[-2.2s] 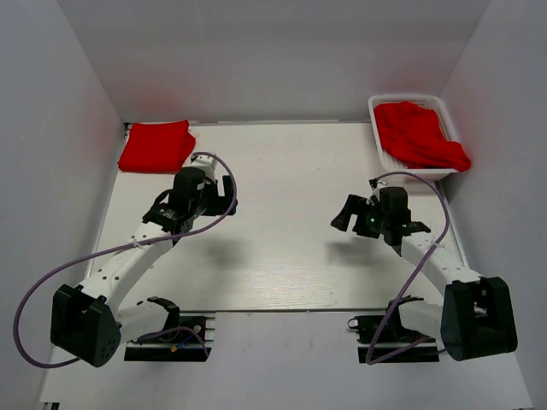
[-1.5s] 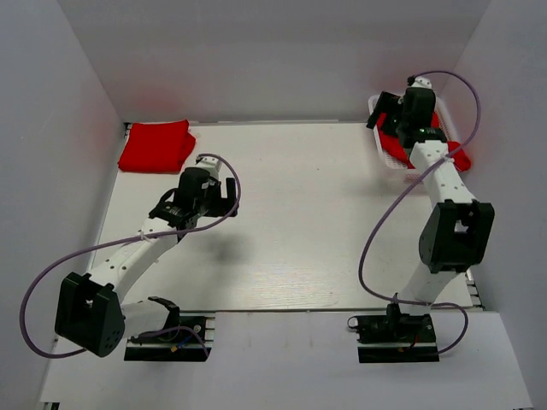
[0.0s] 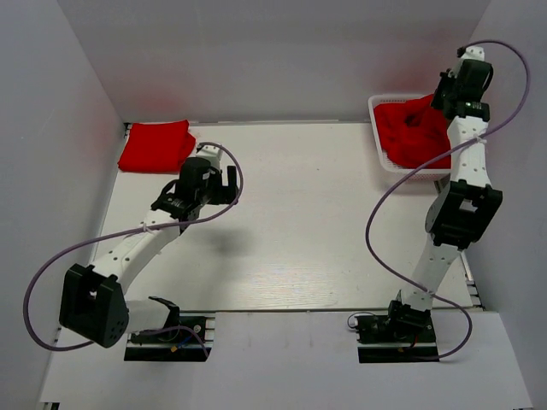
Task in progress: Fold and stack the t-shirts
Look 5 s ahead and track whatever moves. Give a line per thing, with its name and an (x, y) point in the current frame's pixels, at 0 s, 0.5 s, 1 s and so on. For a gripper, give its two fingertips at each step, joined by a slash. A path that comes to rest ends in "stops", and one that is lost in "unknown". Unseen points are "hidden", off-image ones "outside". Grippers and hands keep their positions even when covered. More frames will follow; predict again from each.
red t-shirt: (415, 131) (402, 109) (350, 118) (287, 180) (273, 224) (273, 224) (273, 224) (273, 208) (273, 189) (273, 179) (277, 175)
robot's left gripper: (210, 187)/(237, 190) (207, 185)/(235, 186) (202, 174)/(230, 173) (184, 179)/(213, 173) (185, 197)/(214, 190) (199, 231)/(225, 226) (216, 237)/(240, 235) (228, 228)/(228, 228) (190, 161)/(190, 161) (171, 126)/(171, 126) (187, 94)/(187, 94)
robot's right gripper: (437, 97)/(437, 97) (437, 39)/(437, 39) (385, 11)/(385, 11) (286, 134)/(286, 134) (273, 198)/(290, 187) (308, 196)/(333, 189) (300, 231)/(321, 224) (310, 218)/(310, 218) (352, 162)/(352, 162) (382, 124)/(382, 124) (368, 99)/(368, 99)

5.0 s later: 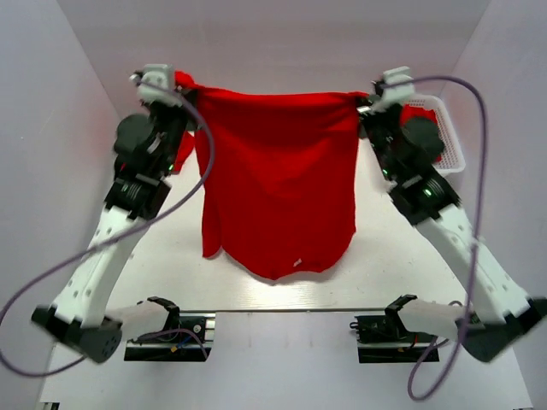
red t-shirt: (277, 178) (278, 87) (273, 162) (273, 181) (273, 186) (270, 199) (269, 232) (271, 232) (273, 231) (277, 211) (283, 195)
robot's left gripper: (193, 87)/(193, 87) (183, 54)/(183, 54) (194, 226)/(218, 220) (192, 220)/(217, 210) (220, 199)/(244, 192) (214, 210)/(237, 202) (185, 227)/(209, 217) (179, 230)/(203, 217) (181, 244)/(204, 231) (187, 192)/(209, 183) (212, 146)/(233, 142)
robot's right gripper: (360, 95)/(360, 95) (374, 62)/(374, 62) (325, 234)/(342, 230) (314, 214)/(338, 210) (303, 189)/(326, 187) (305, 218)/(328, 218) (269, 300)/(285, 287) (269, 200)/(294, 192) (289, 179)/(311, 176) (317, 169)/(338, 171) (336, 159)/(358, 163)

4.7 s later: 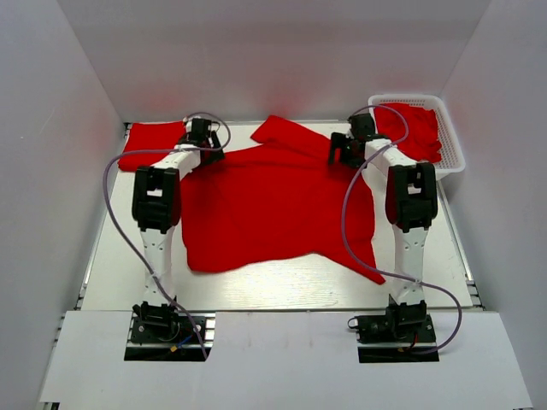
robot's left gripper: (196, 167)/(218, 160) (216, 146)/(237, 143) (194, 154)/(219, 148) (179, 245)/(203, 231) (179, 252)/(196, 240) (187, 241)/(192, 238) (191, 240)/(191, 240) (191, 253)/(191, 253) (190, 257)/(190, 257) (190, 260)/(190, 260) (189, 255)/(189, 255)
robot's right gripper: (329, 164)/(350, 167) (335, 158)/(356, 161) (325, 151)/(348, 149) (339, 207)/(364, 209) (346, 212)/(372, 217) (348, 227)/(374, 233) (353, 249)/(379, 258) (350, 265)/(373, 278) (358, 272)/(358, 272) (377, 263)/(377, 263) (376, 265)/(376, 265)

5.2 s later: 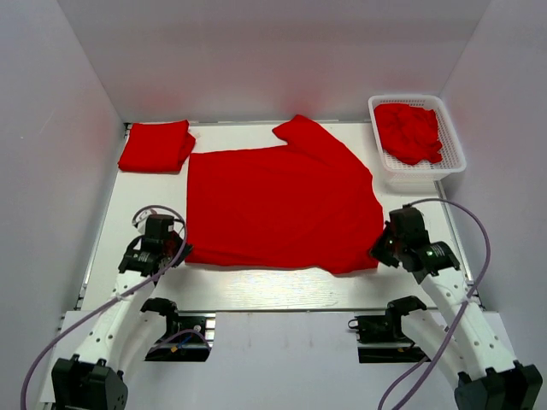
red t-shirt: (285, 203) (284, 196) (283, 191) (282, 188) (281, 186) (281, 186) (281, 186) (282, 192) (290, 228) stops
robot's left gripper: (190, 248)/(190, 248) (191, 227)/(191, 227) (190, 211)/(190, 211) (192, 205)/(192, 205) (192, 208)/(192, 208) (179, 196)/(197, 179) (202, 209)/(222, 195) (204, 219)/(223, 206) (189, 252)/(210, 236) (183, 233)/(205, 218) (181, 232)/(204, 218)
robot's right gripper: (369, 252)/(369, 252) (368, 207)/(368, 207) (366, 188)/(366, 188) (361, 174)/(361, 174) (354, 164)/(354, 164) (334, 149)/(358, 150) (331, 197)/(354, 199) (337, 207)/(359, 214) (349, 246)/(372, 257) (338, 230)/(360, 236) (331, 229)/(353, 235)

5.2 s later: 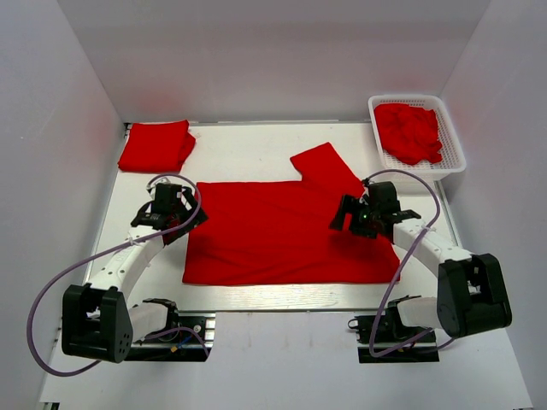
robot's right gripper: (330, 226)/(352, 232) (324, 218)/(345, 223) (314, 195)/(334, 197) (323, 202)/(347, 200) (323, 225)/(344, 221) (332, 224)/(343, 223) (339, 229)/(339, 229) (334, 214)/(334, 214) (317, 221)/(320, 220) (307, 211)/(330, 205) (308, 220)/(331, 217)

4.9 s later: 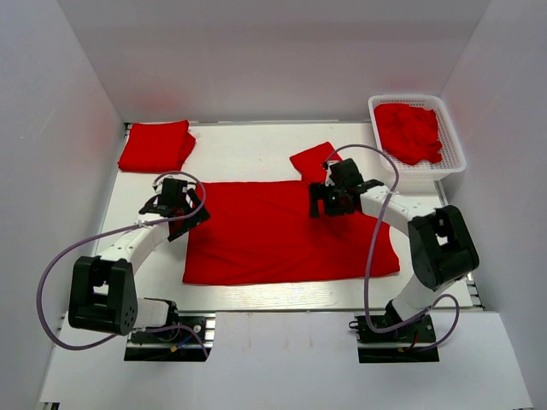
red t-shirt: (288, 225) (282, 221) (279, 219) (279, 219) (279, 219) (279, 219) (279, 219) (280, 220) (281, 223) (282, 234) (279, 237)
robot's left gripper: (182, 232)/(205, 218) (181, 229)/(204, 215) (174, 211)/(196, 196) (173, 197)/(194, 183) (177, 189)/(194, 180) (180, 189)/(192, 183) (190, 187)/(190, 187) (193, 193)/(193, 193) (187, 198)/(187, 198) (187, 214)/(187, 214) (179, 239)/(195, 228)
robot's right gripper: (309, 216)/(332, 213) (295, 205)/(316, 204) (293, 145)/(316, 142) (302, 139)/(323, 137) (301, 138)/(320, 135) (302, 146)/(314, 144) (309, 147)/(309, 147) (307, 145)/(307, 145) (323, 158)/(323, 158) (344, 174)/(344, 174) (354, 219)/(364, 219)

